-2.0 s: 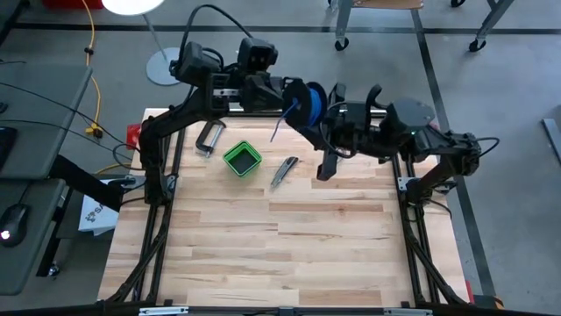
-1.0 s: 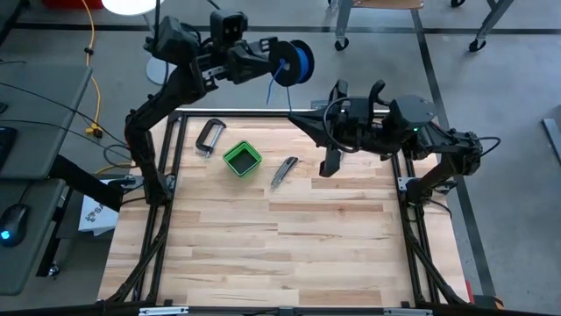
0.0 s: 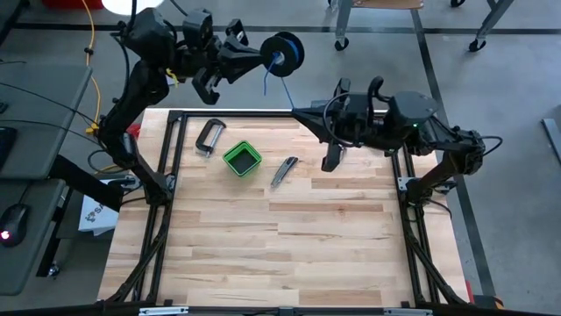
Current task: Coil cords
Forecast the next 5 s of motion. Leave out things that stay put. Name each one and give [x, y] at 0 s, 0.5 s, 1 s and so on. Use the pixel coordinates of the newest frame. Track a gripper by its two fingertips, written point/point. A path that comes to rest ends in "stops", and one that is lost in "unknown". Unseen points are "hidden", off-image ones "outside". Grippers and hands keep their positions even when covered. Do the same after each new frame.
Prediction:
black spool of blue wire: [282, 54] [284, 58] [283, 67] [280, 78] [265, 98] [259, 121] [270, 126] [274, 128] [259, 125] [245, 118] [265, 118]
robot's left gripper: [263, 50]/[263, 50] [266, 55]/[266, 55] [268, 71]/[268, 71] [271, 88]/[271, 88] [251, 97]/[251, 97] [247, 119]/[247, 119] [261, 131]/[261, 131] [266, 126]/[266, 126] [241, 133]/[241, 133] [239, 121]/[239, 121] [260, 123]/[260, 123]
robot's right gripper: [291, 120]/[291, 120] [292, 121]/[292, 121] [292, 114]/[292, 112] [291, 117]/[293, 109] [294, 121]/[297, 114] [284, 134]/[285, 124] [278, 133]/[280, 123] [280, 128]/[280, 128] [296, 132]/[296, 132] [284, 136]/[284, 136] [278, 133]/[279, 125]

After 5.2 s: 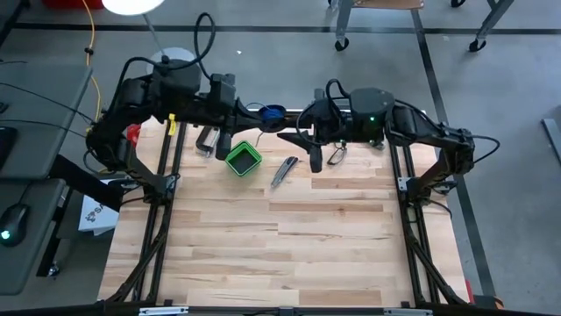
black spool of blue wire: [273, 118] [270, 122] [271, 122] [272, 122] [273, 122] [284, 144] [295, 165] [306, 187] [299, 196] [292, 206] [285, 215]
robot's left gripper: [263, 124]/[263, 124] [260, 126]/[260, 126] [263, 127]/[263, 127] [260, 128]/[260, 128] [263, 125]/[263, 125] [267, 122]/[267, 125] [240, 122]/[243, 135] [248, 165]/[252, 174] [254, 193]/[258, 199] [254, 203]/[257, 211] [255, 206]/[258, 213]
robot's right gripper: [278, 133]/[280, 124] [282, 132]/[284, 122] [282, 131]/[284, 122] [284, 125]/[287, 116] [281, 133]/[283, 124] [281, 128]/[281, 128] [299, 132]/[299, 132] [310, 188]/[310, 188] [298, 204]/[298, 204] [287, 210]/[287, 210] [288, 215]/[292, 216]

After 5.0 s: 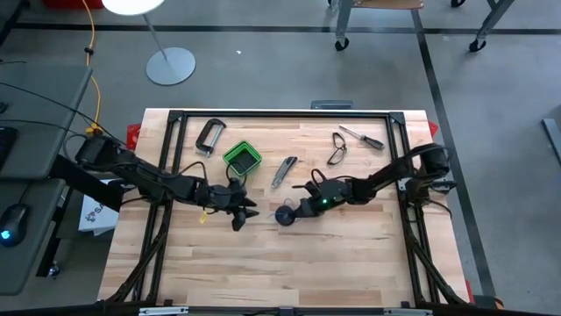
robot's left gripper: [255, 206]/[258, 213] [247, 197]/[249, 205] [245, 189]/[245, 190] [240, 190]/[240, 190] [239, 189]/[239, 189] [239, 189]/[239, 189] [230, 191]/[230, 191] [227, 185]/[227, 185] [221, 178]/[221, 178] stops
robot's right gripper: [288, 215]/[292, 216] [308, 212]/[313, 209] [337, 179]/[337, 179] [336, 162]/[336, 162] [340, 171]/[340, 171] [347, 169]/[347, 169] [351, 161]/[351, 161] [359, 153]/[359, 153] stops

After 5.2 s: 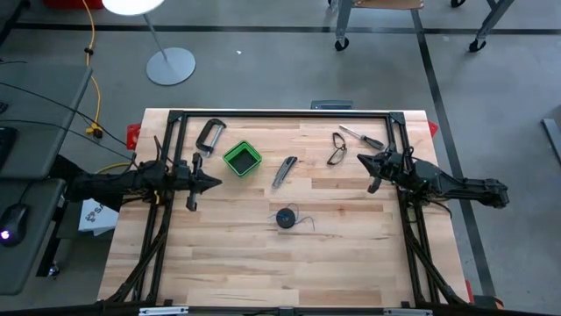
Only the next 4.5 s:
robot's right gripper: [357, 156]/[357, 156] [358, 155]/[358, 155] [353, 170]/[353, 170] stops

